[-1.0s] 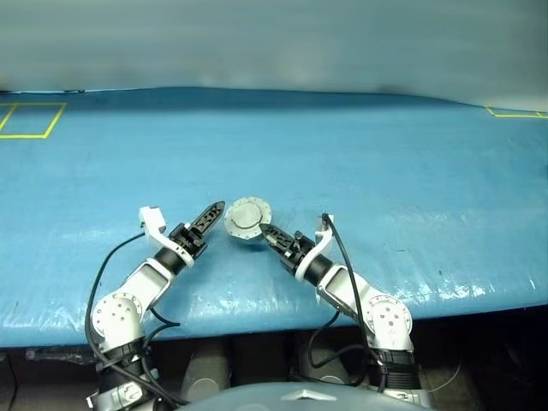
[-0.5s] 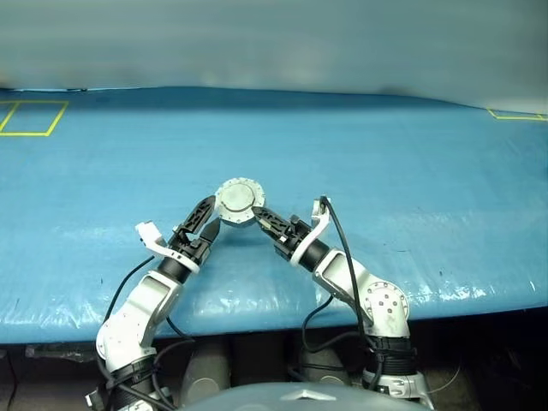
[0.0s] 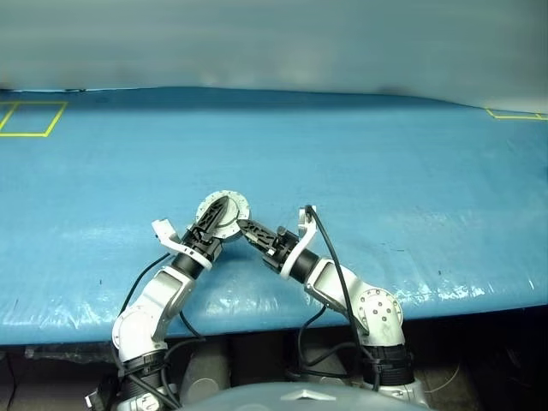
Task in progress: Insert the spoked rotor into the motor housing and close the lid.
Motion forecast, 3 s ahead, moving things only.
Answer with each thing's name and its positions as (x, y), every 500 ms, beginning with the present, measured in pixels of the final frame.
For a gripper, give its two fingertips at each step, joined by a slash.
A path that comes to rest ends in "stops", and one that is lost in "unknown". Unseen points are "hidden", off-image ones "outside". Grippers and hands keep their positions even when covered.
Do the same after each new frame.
round metal motor housing: (223, 216) (221, 208) (222, 182) (224, 162) (217, 167) (215, 173) (215, 176)
left gripper: (228, 196)/(224, 217) (225, 191)/(223, 208) (226, 166)/(223, 182) (228, 147)/(226, 163) (221, 150)/(220, 168) (213, 174)/(220, 189) (205, 220)/(234, 224)
right gripper: (237, 220)/(241, 229) (247, 218)/(251, 229) (263, 239)/(294, 221) (267, 238)/(300, 221) (264, 241)/(296, 223) stops

